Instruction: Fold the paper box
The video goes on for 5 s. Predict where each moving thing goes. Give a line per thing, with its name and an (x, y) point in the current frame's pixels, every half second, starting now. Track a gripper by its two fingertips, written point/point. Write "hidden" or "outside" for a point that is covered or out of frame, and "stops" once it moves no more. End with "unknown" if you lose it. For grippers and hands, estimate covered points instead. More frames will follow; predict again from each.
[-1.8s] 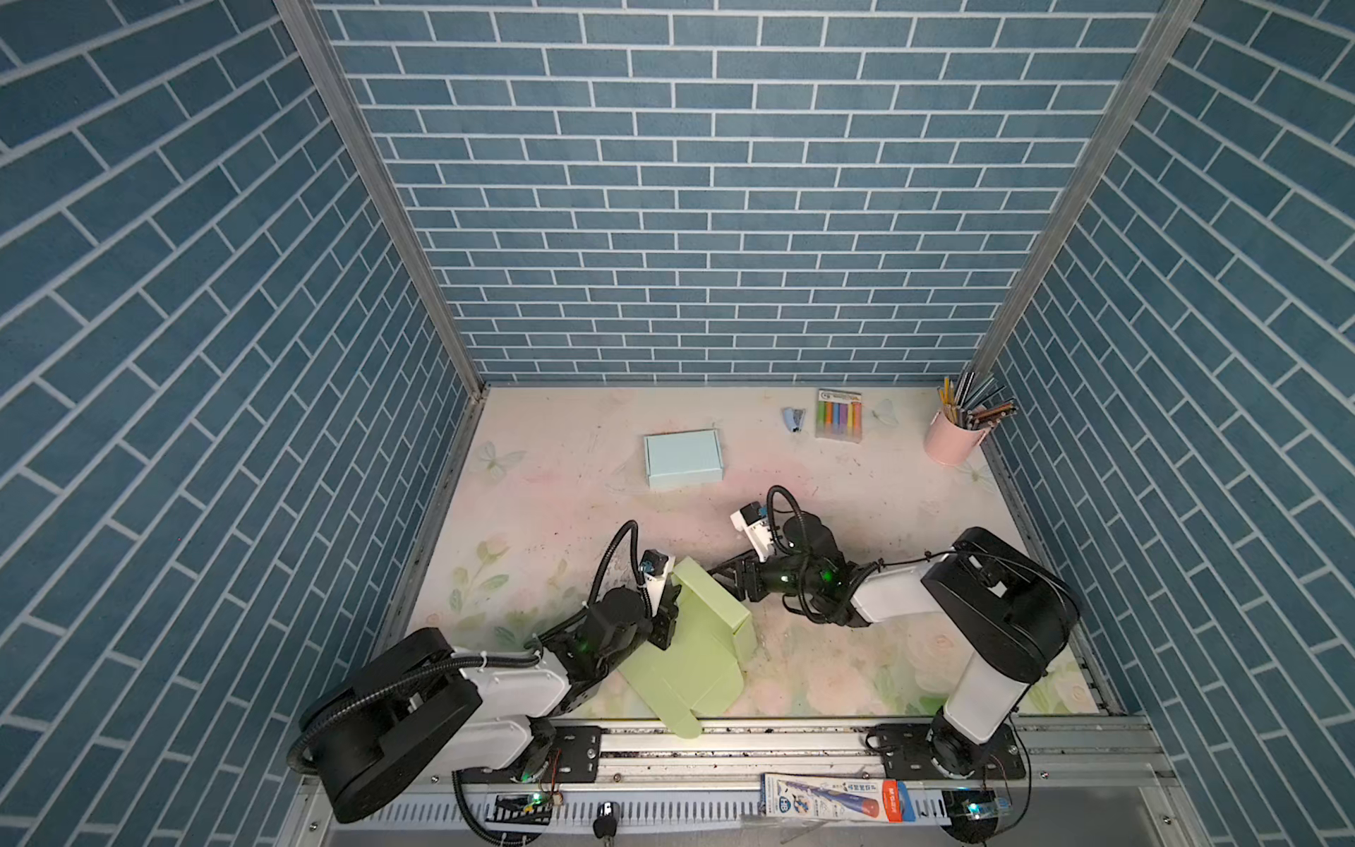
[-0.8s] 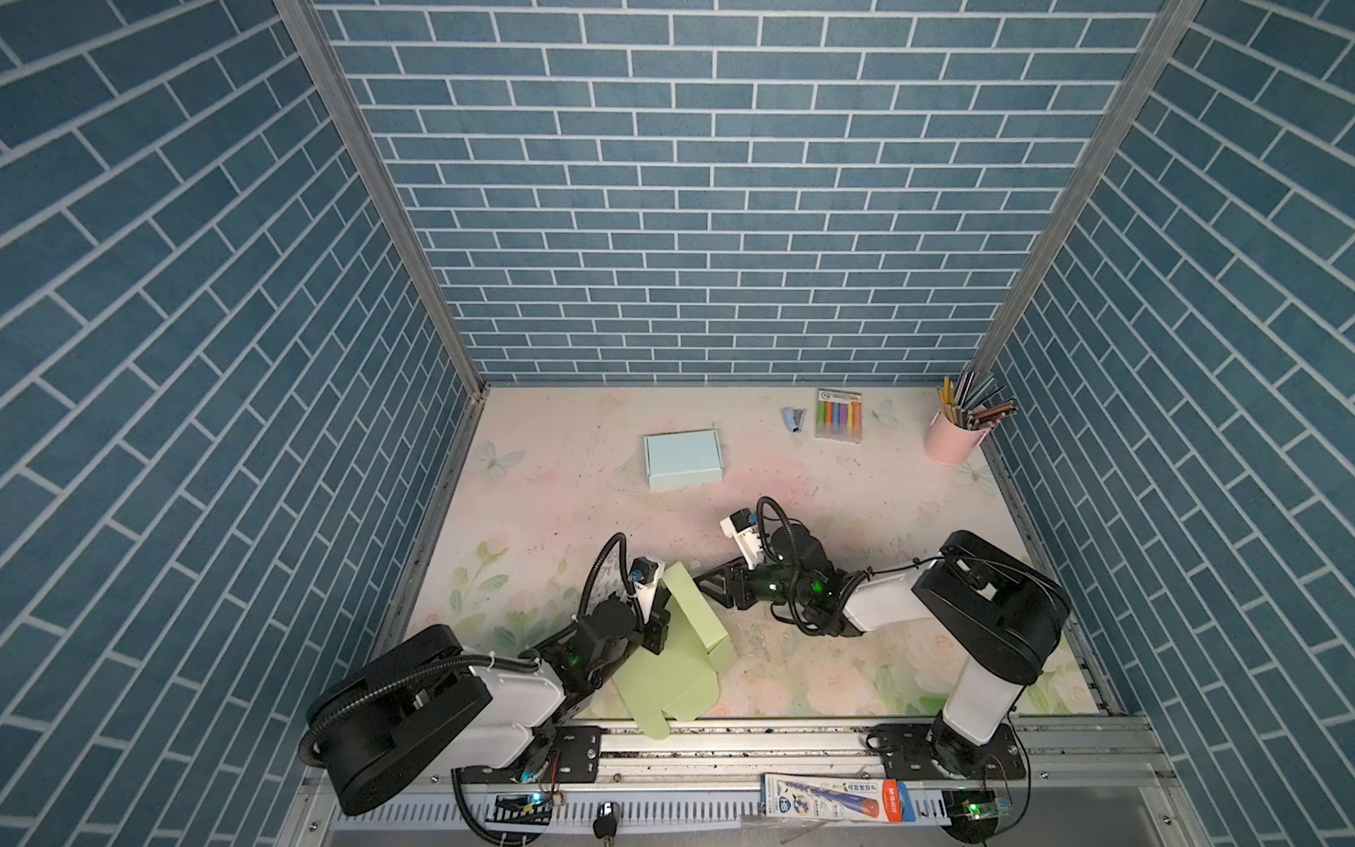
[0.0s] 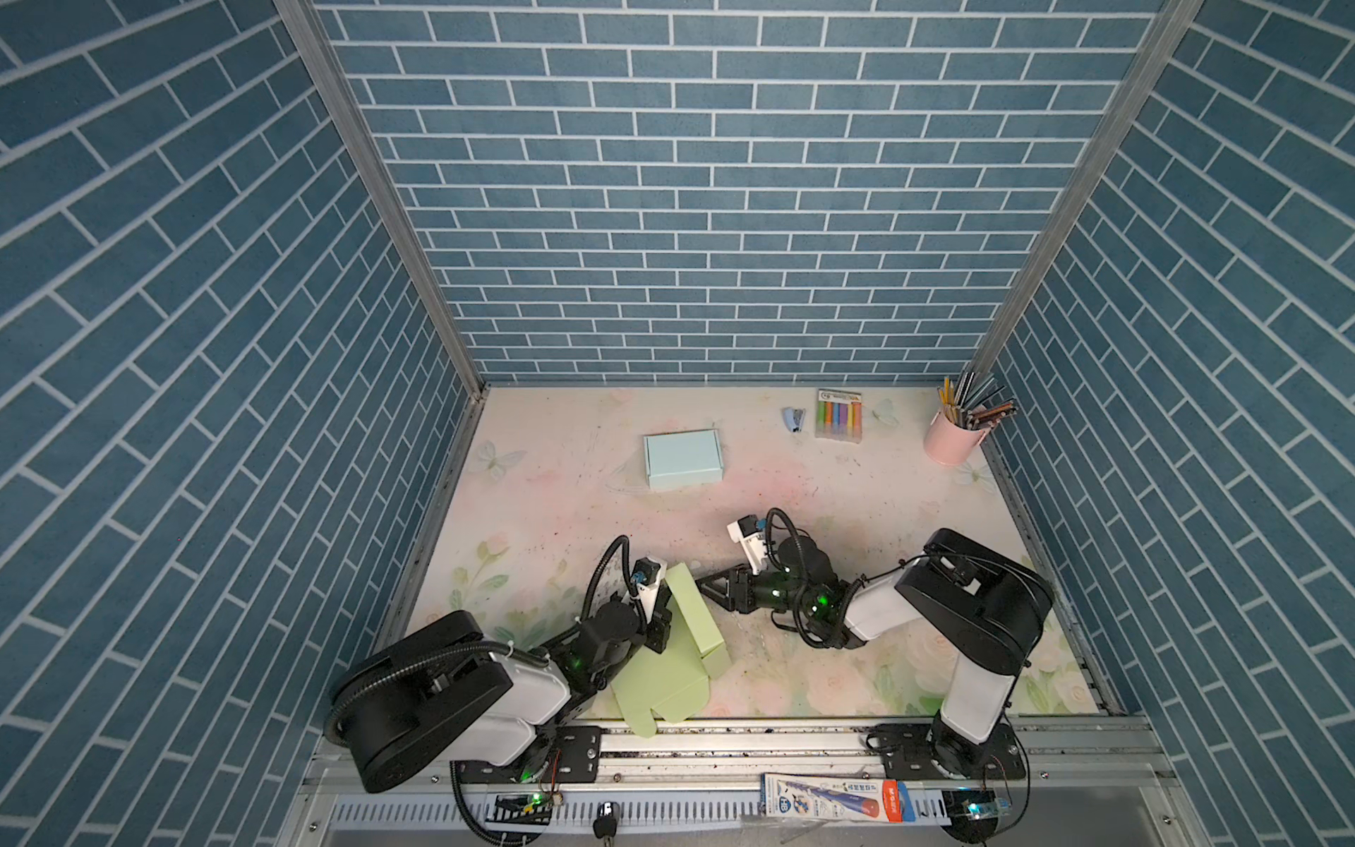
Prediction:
robot's left gripper: (671, 587)/(673, 588) (672, 582)/(676, 584) (669, 589)/(677, 594) (666, 586)/(683, 596) (675, 578)/(690, 587) (681, 579)/(691, 586) (675, 582)/(686, 589) (669, 588)/(680, 594) (651, 580)/(663, 583) (638, 564)/(652, 567) (641, 574)/(656, 578)
robot's right gripper: (695, 587)/(704, 584) (699, 589)/(708, 587) (707, 606)/(718, 604) (703, 600)/(714, 598) (701, 590)/(712, 588) (707, 587)/(717, 585) (715, 583)/(725, 581) (728, 570)/(741, 567) (690, 578)/(721, 561) (682, 601)/(716, 581) (688, 602)/(714, 584)

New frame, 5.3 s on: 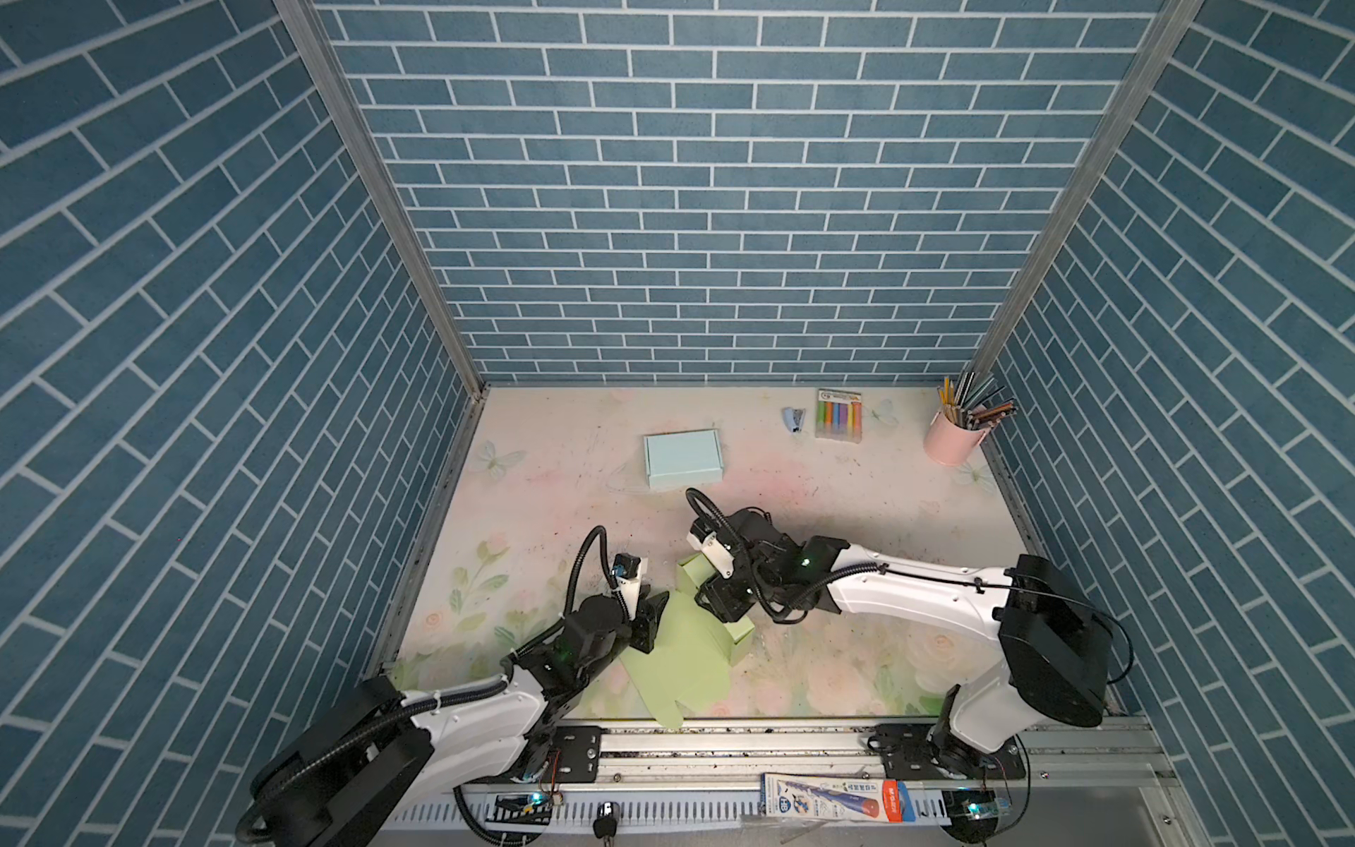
robot's left gripper: (651, 588)/(667, 594) (674, 581)/(693, 594) (684, 568)/(704, 584) (686, 568)/(697, 577) (675, 570)/(691, 580) (673, 573)/(687, 581) (679, 578)/(686, 582) stops

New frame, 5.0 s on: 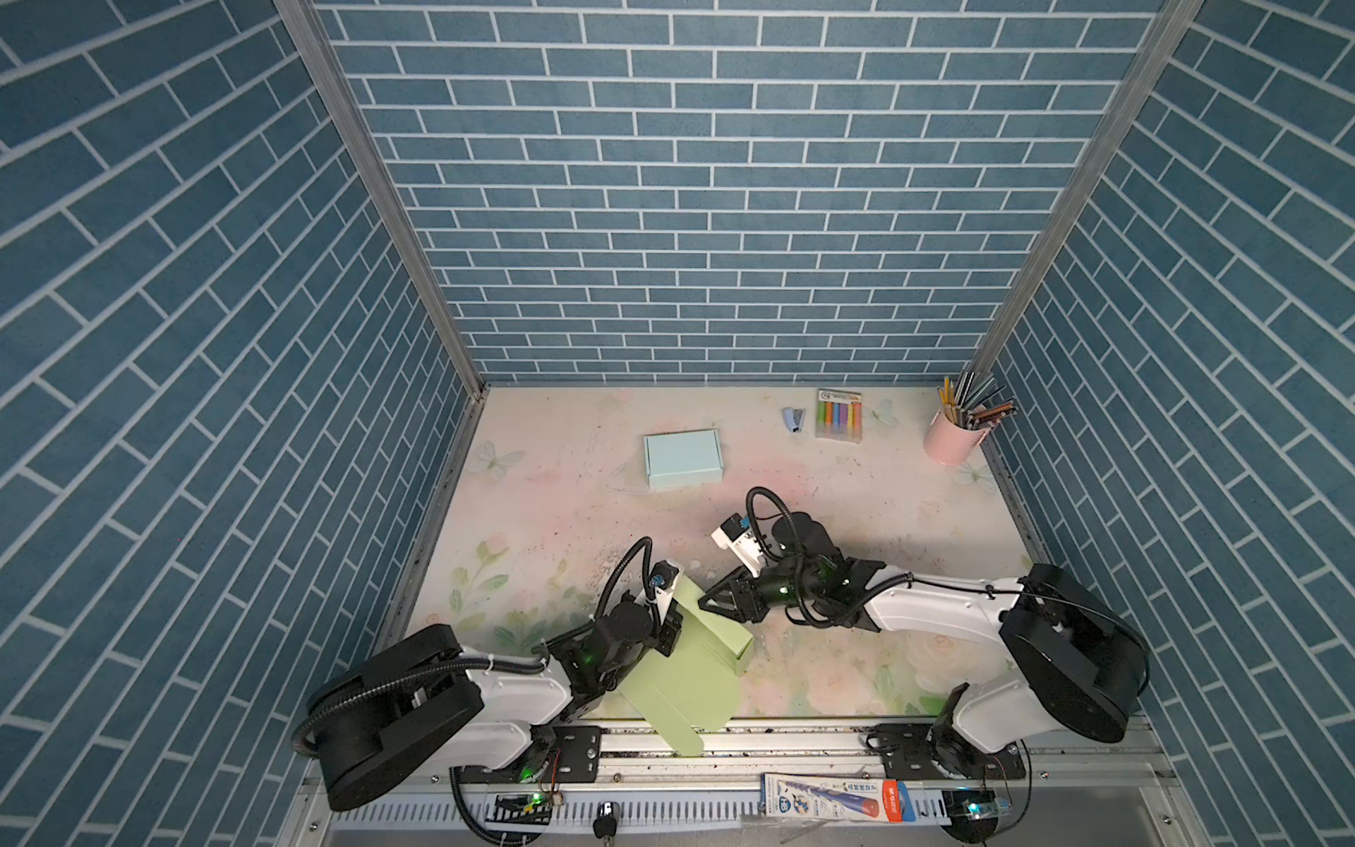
green paper box: (690, 656) (694, 655) (694, 656) (694, 656) (695, 656) (701, 652) (701, 651) (701, 642) (717, 617) (730, 603) (726, 603)
robot's left gripper: (679, 588)/(682, 590) (679, 588)/(682, 590) (682, 588)/(685, 590) (683, 587)/(685, 588) (683, 586)/(686, 588) (685, 583)/(692, 588) (682, 584)/(692, 592) (675, 586)/(686, 593) (671, 581)/(690, 589) (625, 582)/(669, 586) (648, 608)/(678, 608)
robot's right gripper: (699, 605)/(707, 597) (723, 558)/(732, 553) (698, 586)/(703, 582) (694, 588)/(698, 584) (702, 586)/(714, 578) (718, 580)/(743, 562) (705, 601)/(734, 576) (709, 602)/(732, 581) (743, 586)/(757, 577) (761, 578)/(773, 574) (761, 580)/(774, 576)

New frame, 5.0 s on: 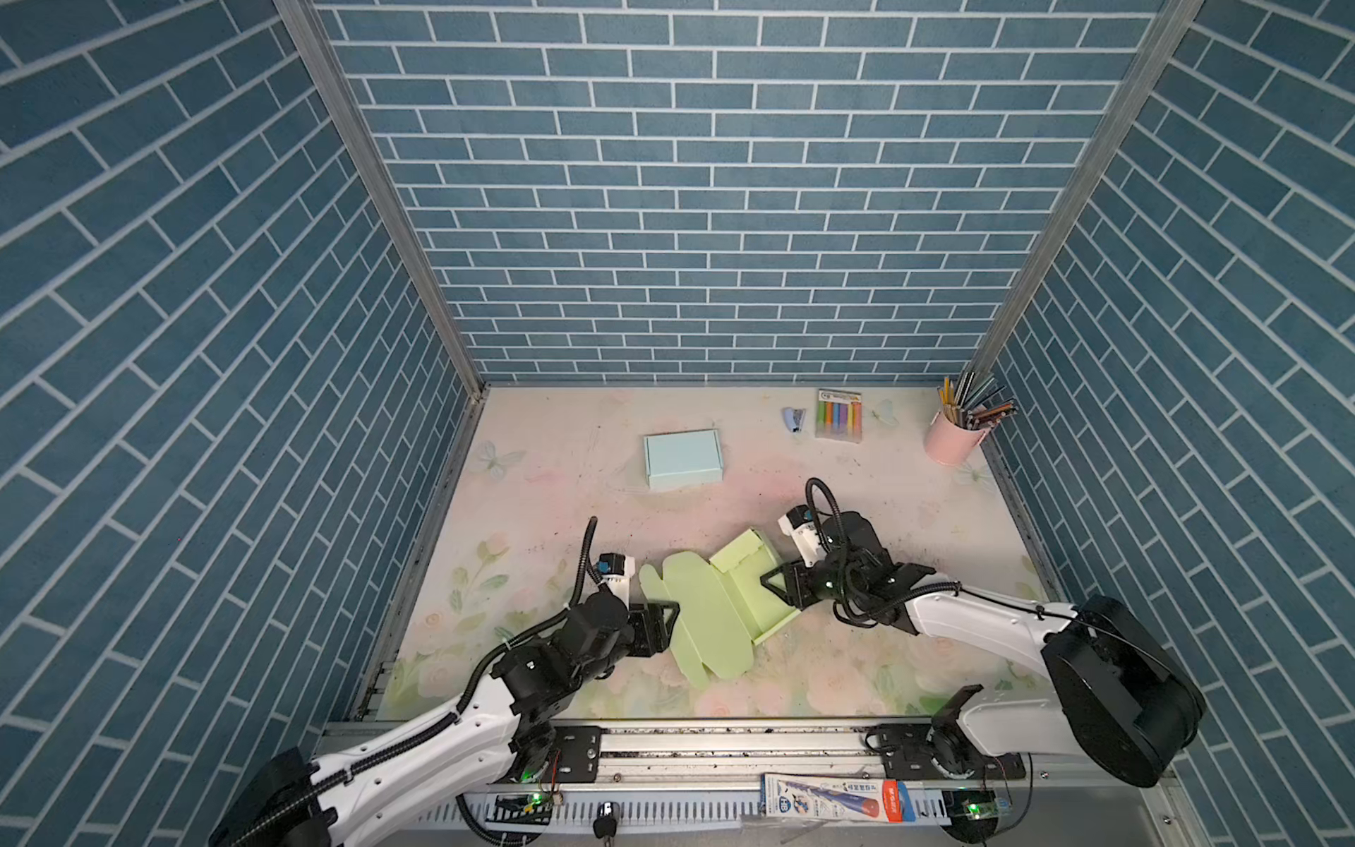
green paper box: (726, 603) (724, 601) (720, 581) (727, 573) (735, 595) (734, 597) (733, 605) (735, 597) (735, 592) (733, 587) (727, 581)
robot's left gripper: (645, 607)/(677, 607) (666, 603)/(668, 603) (661, 567)/(662, 567) (698, 549)/(699, 549) (709, 564)/(709, 565) (704, 560)/(705, 561) (656, 540)/(697, 565) (647, 560)/(688, 573) (664, 578)/(694, 589) (672, 580)/(677, 582) (677, 575)/(680, 576)
robot's right gripper: (762, 581)/(775, 576) (752, 583)/(778, 573) (765, 586)/(796, 565) (768, 549)/(799, 510) (744, 552)/(757, 512) (742, 544)/(745, 533) (752, 556)/(752, 555) (763, 546)/(764, 545) (765, 542)/(765, 541) stops

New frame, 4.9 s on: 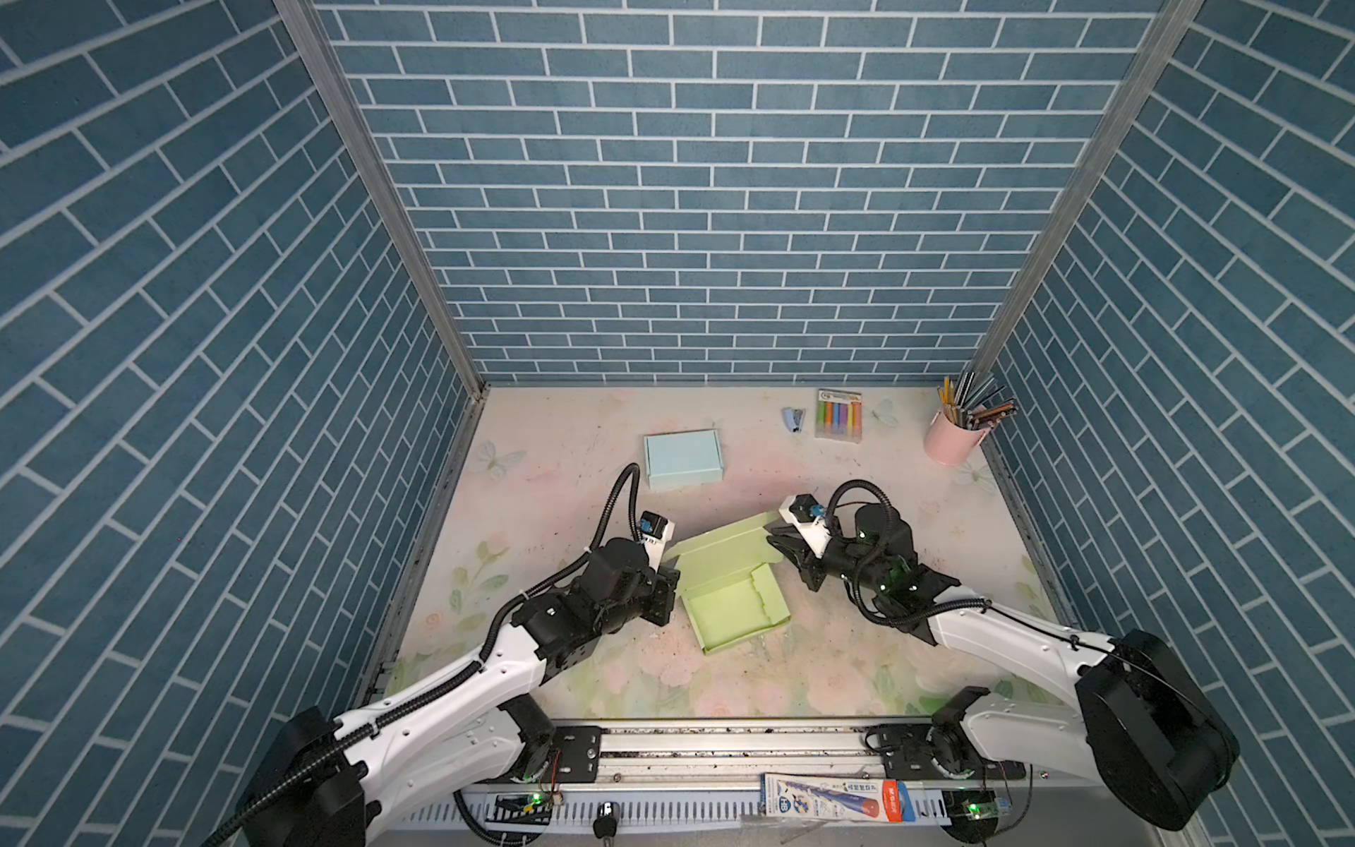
green paper box: (728, 582) (722, 578) (717, 570) (711, 561) (703, 568) (694, 575) (693, 580) (697, 582) (701, 584) stops
robot's left gripper: (677, 574)/(679, 574) (673, 571)/(674, 571) (669, 549)/(670, 550) (665, 548)/(666, 548) (662, 542)/(663, 542) (651, 563)/(652, 563) (648, 563)/(648, 563) (650, 567)/(651, 567) (661, 573)/(662, 573) (664, 581)/(664, 581) (665, 588)/(670, 589)
robot's right gripper: (768, 539)/(771, 533) (760, 541)/(761, 540) (743, 522)/(749, 518) (740, 530)/(745, 527) (734, 557)/(737, 554) (727, 565)/(731, 561) (723, 578)/(726, 575) (723, 588)/(726, 584) (737, 594)/(745, 586) (768, 604)/(783, 585) (733, 566)/(750, 553)

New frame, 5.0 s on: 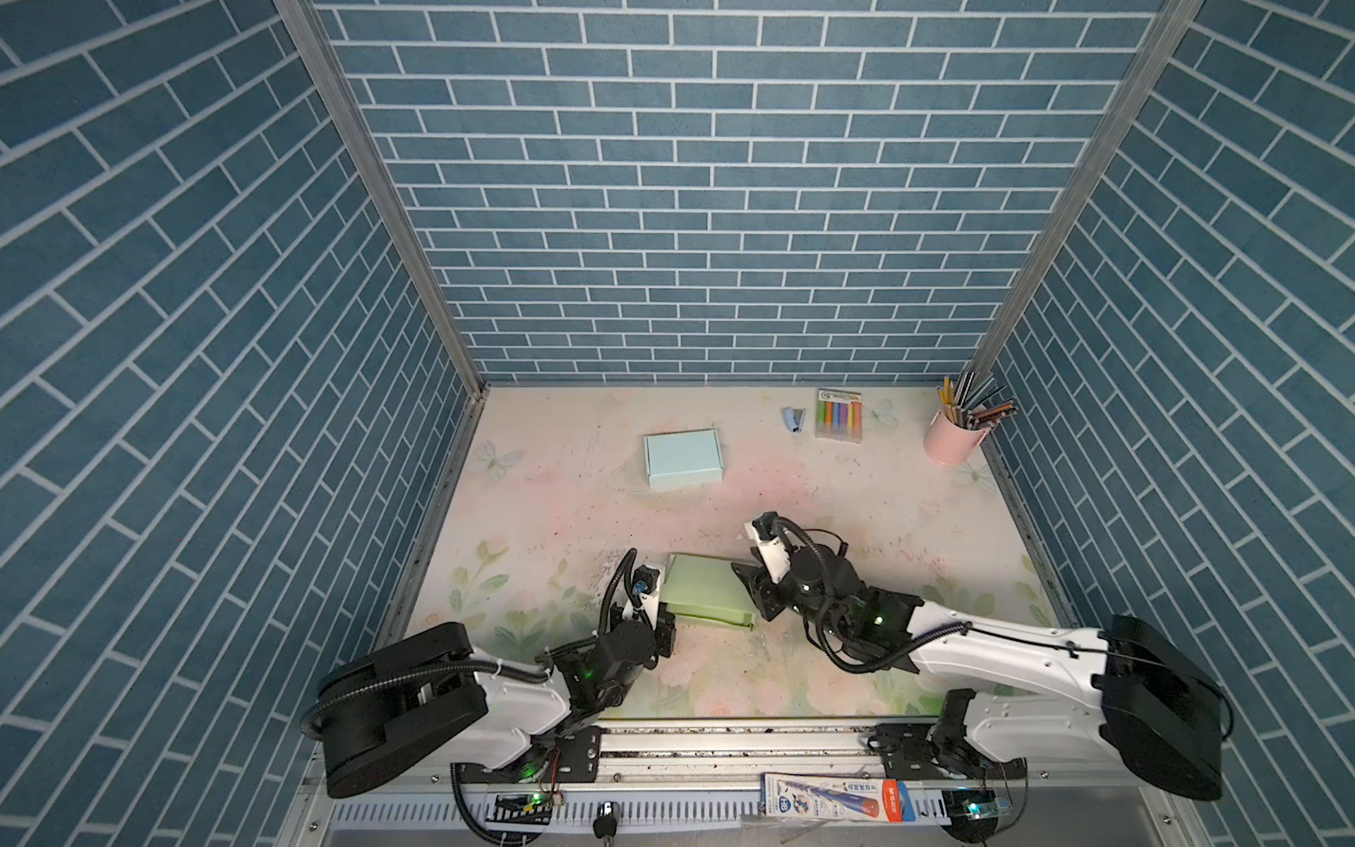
robot's left gripper: (665, 588)/(670, 589) (647, 603)/(689, 622) (652, 595)/(696, 613) (638, 567)/(682, 576) (654, 579)/(688, 588) (661, 583)/(692, 592) (661, 589)/(689, 598) stops
robot's right gripper: (733, 566)/(750, 553) (732, 593)/(748, 580) (732, 595)/(748, 581) (732, 593)/(750, 579) (757, 595)/(780, 587) (754, 607)/(776, 603) (760, 598)/(778, 596) (762, 585)/(779, 583) (762, 581)/(779, 579) (765, 577)/(788, 573) (764, 591)/(783, 586)

